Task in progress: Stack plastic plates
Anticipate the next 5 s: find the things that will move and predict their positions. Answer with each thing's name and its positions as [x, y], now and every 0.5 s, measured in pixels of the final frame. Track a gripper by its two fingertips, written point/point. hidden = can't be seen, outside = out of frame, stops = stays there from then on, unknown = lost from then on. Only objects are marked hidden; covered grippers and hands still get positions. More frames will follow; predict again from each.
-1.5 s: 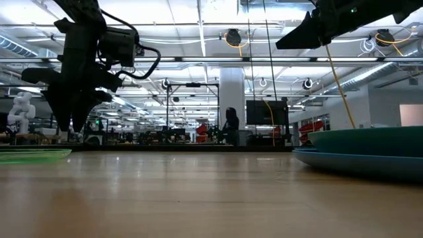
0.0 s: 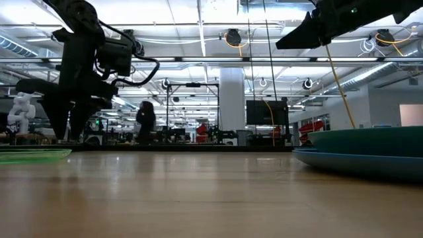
translucent green plastic plate: [28, 156] [28, 156] [28, 156] [28, 156] [28, 156] [26, 156] [31, 156] [46, 154] [77, 147] [107, 141] [148, 131]
robot's left gripper: [75, 139]/[61, 139] [71, 146]/[57, 144] [74, 149]/[60, 148] [72, 152]/[57, 151] [67, 155]/[52, 153] [65, 154]/[54, 153] [73, 155]/[64, 154] [79, 154]/[73, 154] [88, 148]/[88, 148] [126, 128]/[126, 128] [148, 119]/[148, 119]

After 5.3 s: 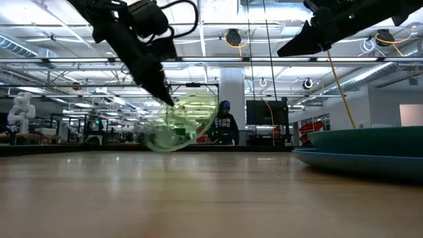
translucent green plastic plate: [182, 121] [226, 71] [225, 68] [223, 66] [226, 57] [227, 55] [227, 55] [227, 53] [227, 52] [234, 55] [261, 50]
robot's left gripper: [171, 106]/[171, 106] [203, 67]/[203, 67] [202, 61]/[202, 61] [198, 60]/[198, 60] [200, 52]/[200, 52] [201, 51]/[201, 51] [201, 51]/[201, 51] [200, 50]/[202, 49] [201, 51]/[207, 48] [182, 49]/[188, 48] [168, 50]/[172, 49]
robot's right gripper: [278, 52]/[279, 53] [267, 42]/[269, 44] [256, 39]/[260, 44] [253, 45]/[258, 50] [250, 46]/[256, 51] [249, 49]/[254, 52] [250, 49]/[252, 50] [251, 49]/[251, 49] [251, 49]/[251, 49] [257, 54]/[257, 54] [277, 48]/[277, 48]

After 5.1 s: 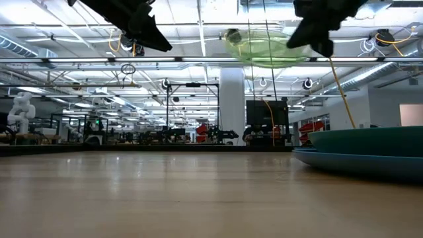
translucent green plastic plate: [268, 49] [375, 54] [391, 88] [403, 117] [399, 125] [398, 131] hidden hidden hidden hidden hidden
robot's left gripper: [168, 50]/[172, 49] [168, 51]/[171, 49] [166, 54]/[169, 52] [166, 53]/[169, 52] [166, 53]/[169, 52] [165, 55]/[168, 54] [165, 56]/[168, 55] [164, 57]/[167, 57] [161, 61]/[164, 62] [156, 66]/[160, 68] [155, 67]/[159, 69]
robot's right gripper: [286, 45]/[286, 46] [376, 51]/[376, 52] [408, 73]/[408, 73] [420, 98]/[421, 99] [414, 97]/[418, 104] outside [372, 99]/[382, 109] [301, 84]/[310, 94] [283, 107]/[292, 112] [300, 132]/[308, 131] [309, 145]/[316, 144]

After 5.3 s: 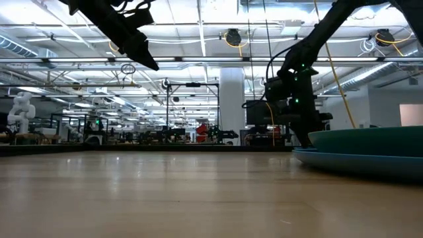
translucent turquoise plastic plate: [332, 153] [331, 153] [331, 153] [332, 153] [321, 147] [329, 127] [337, 107] [345, 87] [387, 95] [383, 130] hidden
robot's left gripper: [155, 67]/[159, 69] [155, 67]/[159, 69] [155, 67]/[159, 69] [153, 67]/[155, 67] [132, 41]/[134, 38] [126, 36]/[128, 33] [126, 36]/[128, 33] [126, 37]/[128, 33] [123, 43]/[124, 38] [131, 33]/[127, 17] [114, 16]/outside
robot's right gripper: [308, 149]/[315, 147] [304, 150]/[310, 148] [306, 150]/[307, 150] [311, 149]/[311, 149] [301, 132]/[301, 132] [287, 110]/[287, 110] [278, 73]/[278, 73] [337, 46]/[337, 46] [411, 42]/[410, 43] [414, 61]/[400, 69] [296, 17]/[287, 22]

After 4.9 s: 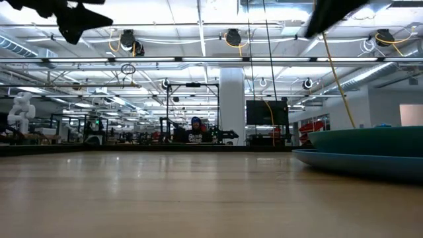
robot's left gripper: [115, 23]/[108, 2] [123, 29]/[116, 19] [110, 47]/[104, 42] [100, 37]/[91, 26] [103, 67]/[94, 58] [104, 63]/[94, 54] stops
robot's right gripper: [323, 35]/[313, 40] [234, 47]/[230, 49] [278, 52]/[274, 54] [312, 43]/[308, 46] [330, 51]/[325, 54] [325, 74]/[321, 76] stops

